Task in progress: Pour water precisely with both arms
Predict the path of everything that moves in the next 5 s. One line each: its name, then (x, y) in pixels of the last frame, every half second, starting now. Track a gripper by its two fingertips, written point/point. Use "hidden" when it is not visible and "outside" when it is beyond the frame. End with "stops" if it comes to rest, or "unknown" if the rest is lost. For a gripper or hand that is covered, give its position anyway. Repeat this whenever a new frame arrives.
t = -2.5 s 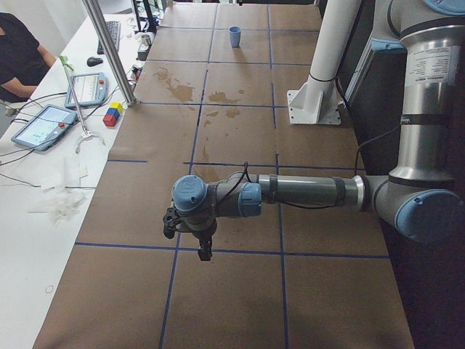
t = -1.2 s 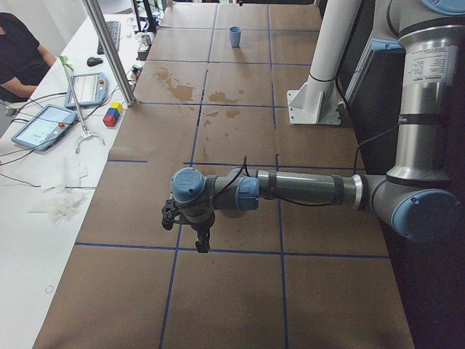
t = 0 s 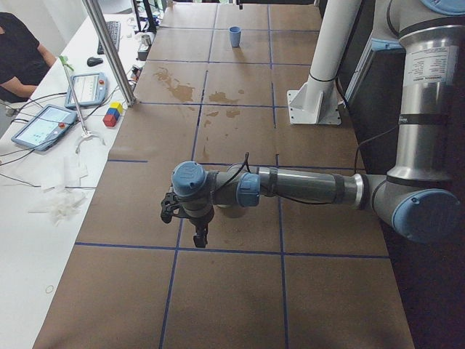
light green bowl: (226, 196) (226, 196) (226, 196) (226, 196) (226, 196) (226, 196) (226, 196) (226, 184) (225, 137) (225, 100) (225, 101)
robot's left gripper: (205, 242)/(209, 217) (206, 242)/(209, 216) (205, 241)/(209, 216) (205, 227)/(209, 205) (214, 217)/(217, 196) (220, 217)/(222, 198) (224, 212)/(225, 202) (217, 189)/(217, 188) (218, 136)/(218, 135) (224, 109)/(224, 108) (225, 106)/(225, 106)
robot's right gripper: (240, 9)/(237, 5) (237, 19)/(235, 14) (236, 24)/(234, 18) (237, 23)/(234, 18) (237, 21)/(235, 15) stops

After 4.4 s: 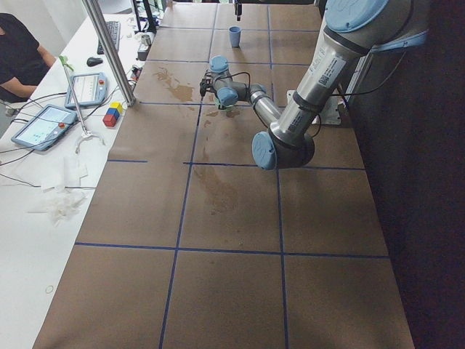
robot's left gripper: (224, 111)/(224, 110) (225, 107)/(225, 106) (222, 104)/(224, 95) (219, 100)/(221, 86) (218, 103)/(220, 88) (216, 104)/(219, 89) stops
robot's right gripper: (239, 20)/(237, 14) (239, 20)/(237, 14) (238, 20)/(236, 15) (238, 21)/(235, 16) (235, 21)/(234, 15) (235, 22)/(235, 18) (238, 23)/(237, 18) (239, 27)/(238, 20) (240, 29)/(239, 22) (240, 33)/(240, 25) (240, 34)/(240, 27)

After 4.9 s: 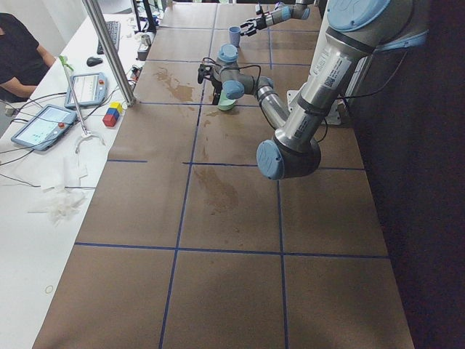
blue cup: (235, 37) (235, 37) (235, 37) (235, 37) (235, 37) (235, 37) (234, 37) (233, 36) (228, 40) (222, 43) (216, 50)
robot's right gripper: (240, 33)/(240, 26) (240, 37)/(240, 30) (240, 38)/(239, 31) (238, 39)/(237, 31) (236, 39)/(236, 31) (234, 40)/(233, 32) (233, 39)/(233, 32) (231, 40)/(231, 33) (228, 40)/(228, 33) (222, 44)/(221, 37) (213, 55)/(212, 47)

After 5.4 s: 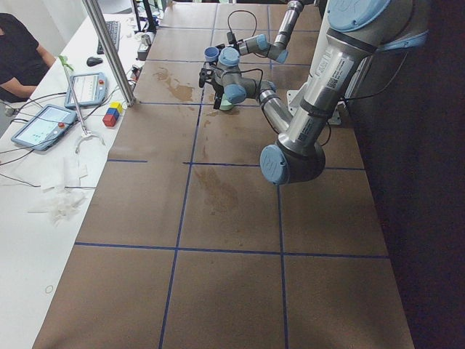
robot's right gripper: (209, 62)/(208, 53) (211, 70)/(209, 60) (216, 77)/(213, 66) (217, 81)/(213, 68) (220, 84)/(216, 71) (222, 85)/(217, 72) (222, 85)/(217, 72) (222, 84)/(217, 71) (221, 81)/(217, 68) (219, 75)/(217, 65) (213, 64)/(213, 55)

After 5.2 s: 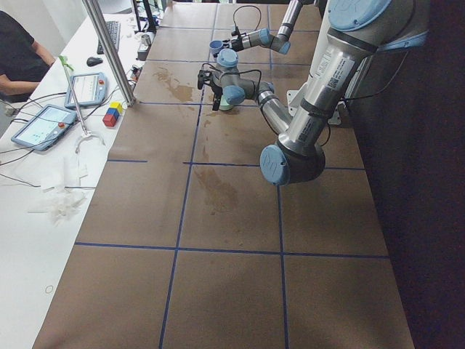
blue cup: (217, 49) (218, 40) (220, 33) (222, 31) (221, 33) (221, 34) (222, 35) stops
robot's right gripper: (213, 57)/(213, 50) (214, 42)/(215, 35) (217, 35)/(218, 29) (219, 34)/(220, 28) (217, 35)/(219, 30) (217, 36)/(219, 30) stops

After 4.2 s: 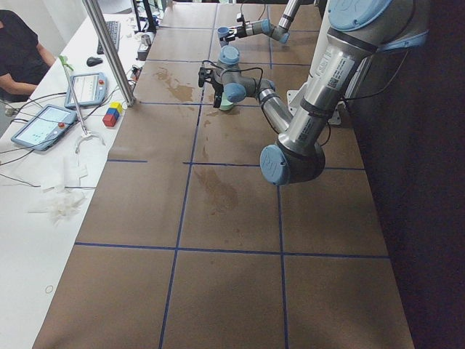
robot's left gripper: (215, 107)/(217, 92) (216, 107)/(217, 92) (216, 107)/(217, 92) (216, 107)/(217, 92) (217, 107)/(217, 91) (218, 106)/(218, 90) (222, 107)/(222, 91) (227, 107)/(226, 93) (226, 111)/(224, 98) (225, 111)/(223, 102) (226, 112)/(225, 105)
robot's right gripper: (219, 38)/(221, 33) (220, 39)/(222, 32) (220, 37)/(221, 30) (221, 33)/(221, 27) (222, 29)/(222, 23) (222, 22)/(222, 16) (216, 16)/(216, 9) (208, 7)/outside outside outside outside

